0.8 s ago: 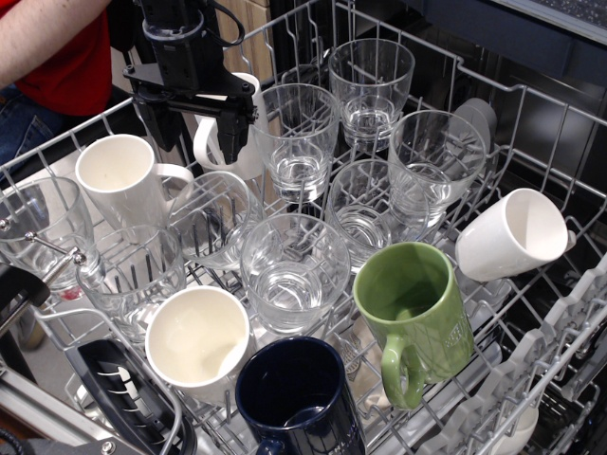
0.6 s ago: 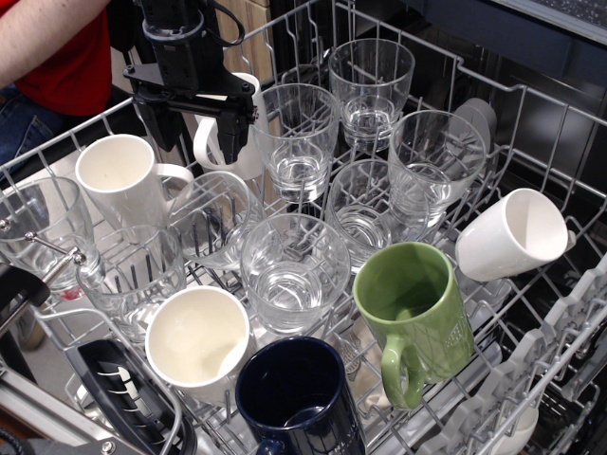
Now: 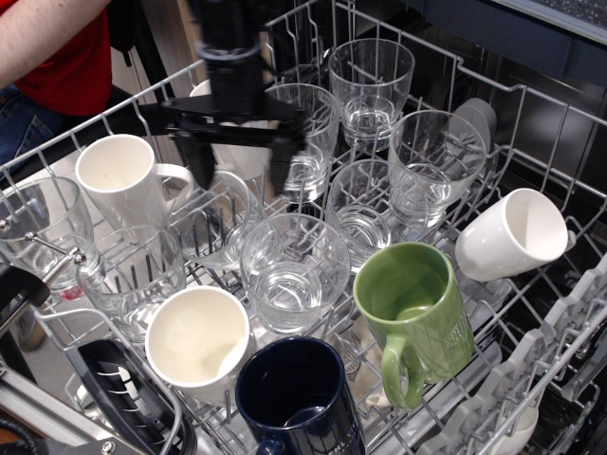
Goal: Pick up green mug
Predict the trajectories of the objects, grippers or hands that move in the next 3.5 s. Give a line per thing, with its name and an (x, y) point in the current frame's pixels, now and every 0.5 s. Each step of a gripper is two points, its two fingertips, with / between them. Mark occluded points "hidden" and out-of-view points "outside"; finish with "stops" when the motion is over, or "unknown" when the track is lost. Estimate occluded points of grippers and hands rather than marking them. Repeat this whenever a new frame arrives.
green mug: (414, 319) (414, 319) (414, 319) (414, 319) (414, 319) (413, 319) (407, 317) (400, 302)
black robot gripper: (205, 189)/(278, 193) (301, 230)/(379, 221) (378, 259)/(457, 246) (414, 272)/(489, 266) (415, 290)/(478, 287) (429, 306)/(472, 304) (445, 305)/(466, 304) (441, 290)/(463, 288)

